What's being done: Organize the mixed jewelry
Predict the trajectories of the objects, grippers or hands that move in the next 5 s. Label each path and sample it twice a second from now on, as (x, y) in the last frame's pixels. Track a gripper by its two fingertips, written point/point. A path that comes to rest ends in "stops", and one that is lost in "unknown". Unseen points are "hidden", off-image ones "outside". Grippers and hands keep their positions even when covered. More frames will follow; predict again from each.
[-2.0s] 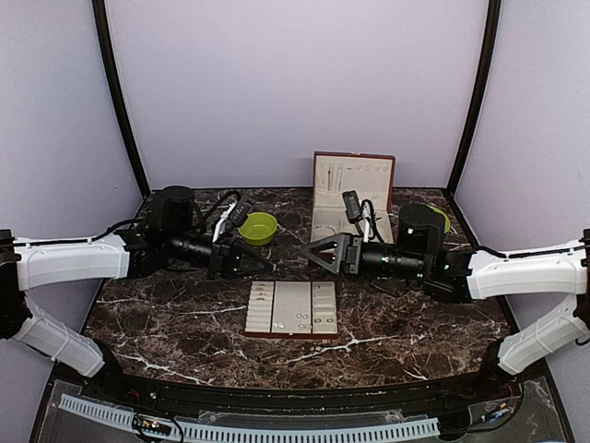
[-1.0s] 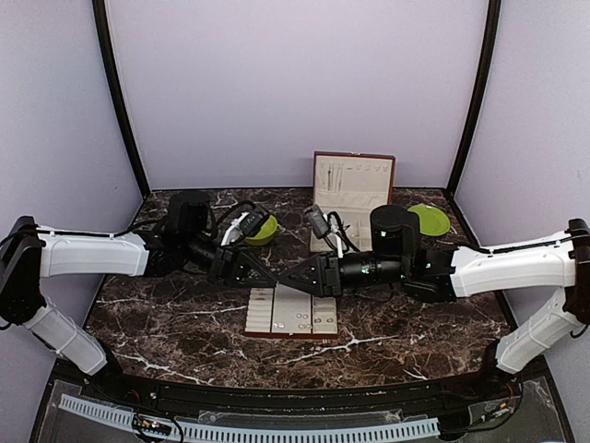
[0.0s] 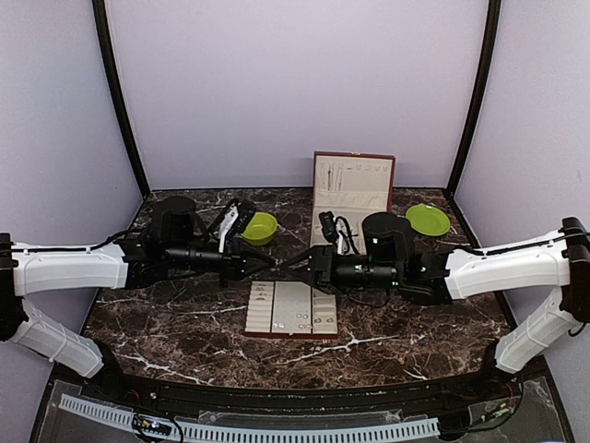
robot's left gripper: (274, 262)/(274, 263) (274, 266)/(274, 267) (274, 267)/(274, 267) (276, 271)/(276, 271) (276, 271)/(276, 272) (277, 273)/(277, 273) (278, 272)/(280, 276) (278, 271)/(281, 276) (263, 255)/(273, 263) stops
robot's right gripper: (282, 269)/(291, 275) (278, 266)/(283, 270) (274, 264)/(278, 267) (275, 271)/(279, 272) (278, 275)/(282, 275) (279, 276)/(279, 276) (285, 279)/(285, 279) (291, 277)/(291, 277) (302, 301)/(308, 300) (294, 316)/(305, 314) (293, 317)/(299, 316)

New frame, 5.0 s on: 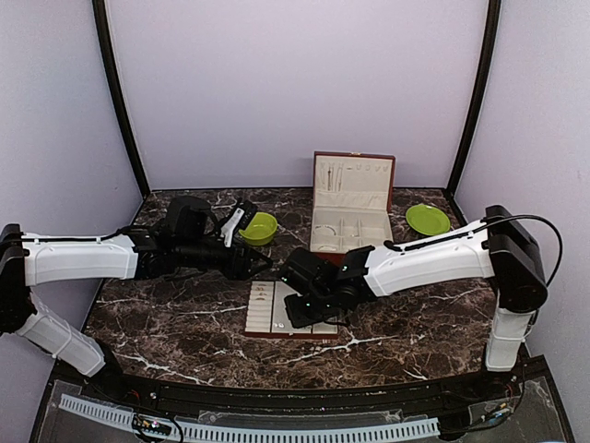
small stud earring: hidden hidden hidden hidden (294, 273) (293, 254) (292, 245) (293, 245) (294, 245) (294, 245) hidden
robot's left gripper: (261, 256)/(272, 264) (261, 256)/(272, 264) (261, 256)/(272, 263) (249, 237)/(264, 249) (238, 229)/(252, 239) (277, 250)/(281, 258) (291, 250)/(293, 254) (292, 249)/(292, 250) (292, 247)/(292, 248) (292, 247)/(292, 248) (288, 257)/(288, 257)
robot's right gripper: (293, 317)/(299, 316) (296, 320)/(300, 319) (297, 318)/(297, 318) (296, 308)/(296, 308) (296, 274)/(296, 274) (295, 252)/(295, 252) (295, 243)/(295, 243) (294, 245)/(294, 245) (295, 246)/(295, 246) (295, 245)/(295, 245) (300, 248)/(304, 252)

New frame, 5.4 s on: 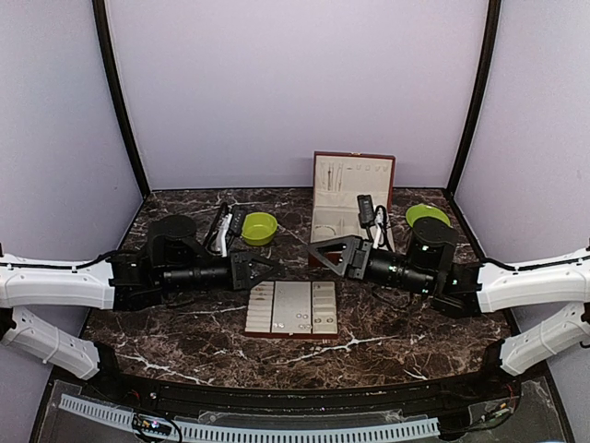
robot's left gripper: (278, 266)/(278, 266) (259, 271)/(263, 270) (240, 266)/(249, 266) (245, 272)/(254, 276) (246, 267)/(252, 270) (246, 266)/(251, 268) stops
robot's right gripper: (309, 248)/(316, 253) (311, 286)/(326, 287) (304, 287)/(319, 287) (315, 284)/(330, 284) stops

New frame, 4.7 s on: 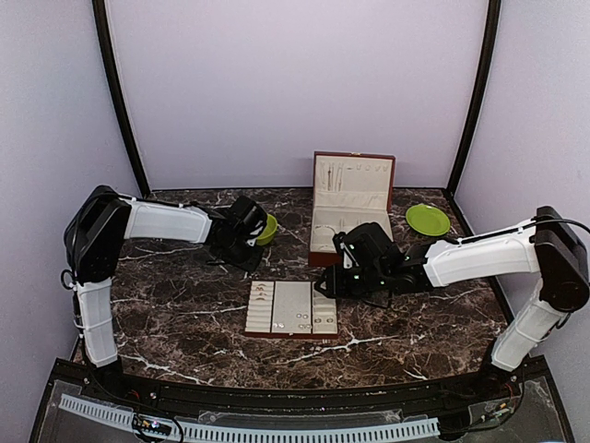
small stud earring: hidden hidden hidden hidden (272, 248) (287, 243) stops
robot's left gripper: (249, 262)/(253, 264) (249, 264)/(251, 265) (250, 264)/(251, 265) (254, 258)/(254, 258) (270, 242)/(271, 242) (289, 240)/(289, 240) stops
robot's right gripper: (317, 286)/(330, 288) (316, 286)/(328, 288) (316, 286)/(328, 288) (320, 274)/(333, 276) (323, 251)/(333, 253) (317, 239)/(323, 238) (294, 250)/(300, 246) (290, 252)/(297, 248) (287, 251)/(292, 248) stops

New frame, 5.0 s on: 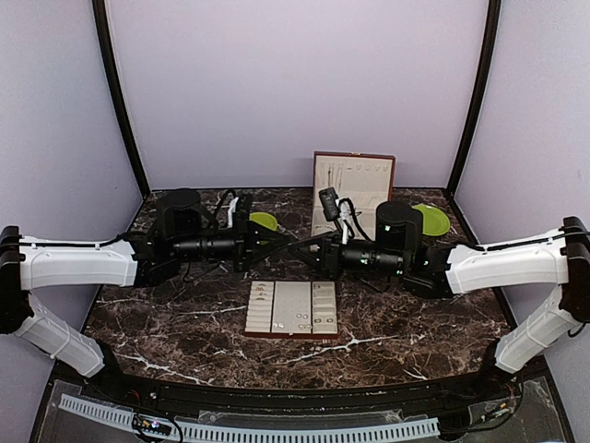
cream jewelry tray with red rim: (291, 309) (291, 309) (291, 309) (291, 309) (294, 309) (300, 310) (308, 311) stops
small stud earring: (289, 246) (294, 251) (301, 276) hidden hidden hidden hidden hidden hidden hidden hidden
robot's left gripper: (288, 242)/(288, 241) (284, 252)/(289, 240) (252, 270)/(264, 262) (246, 307)/(262, 304) (246, 315)/(263, 312) (255, 331)/(273, 331) (258, 320)/(275, 320) (217, 232)/(235, 231) (204, 228)/(225, 231) stops
robot's right gripper: (289, 250)/(291, 249) (295, 254)/(296, 254) (306, 282)/(307, 282) (314, 300)/(315, 300) (312, 303)/(313, 302) (313, 305)/(314, 304) (311, 313)/(313, 312) (312, 314)/(313, 313) (309, 318)/(311, 317) stops

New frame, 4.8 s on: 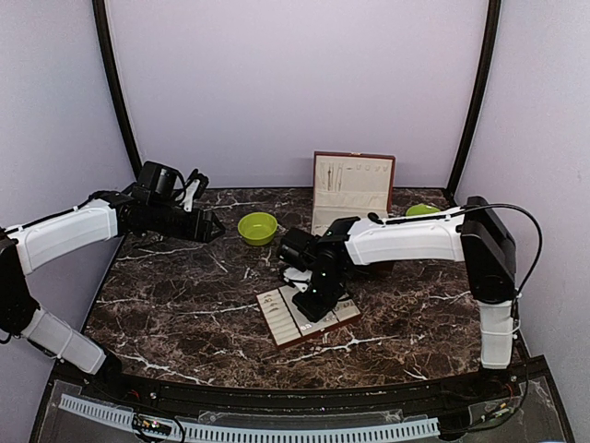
robot's left gripper: (204, 229)/(225, 231) (204, 229)/(225, 231) (204, 229)/(225, 231) (204, 229)/(225, 231) (204, 229)/(225, 231) (204, 229)/(225, 231) (205, 229)/(225, 231) (205, 229)/(225, 231) (207, 233)/(227, 235) (221, 248)/(238, 248) (223, 248)/(240, 248)
robot's right gripper: (310, 320)/(312, 319) (310, 320)/(311, 319) (310, 320)/(311, 319) (310, 319)/(311, 318) (310, 319)/(311, 318) (310, 318)/(312, 317) (310, 318)/(312, 317) (310, 315)/(312, 314) (310, 311)/(311, 310) (308, 308)/(309, 307) (310, 313)/(311, 312)

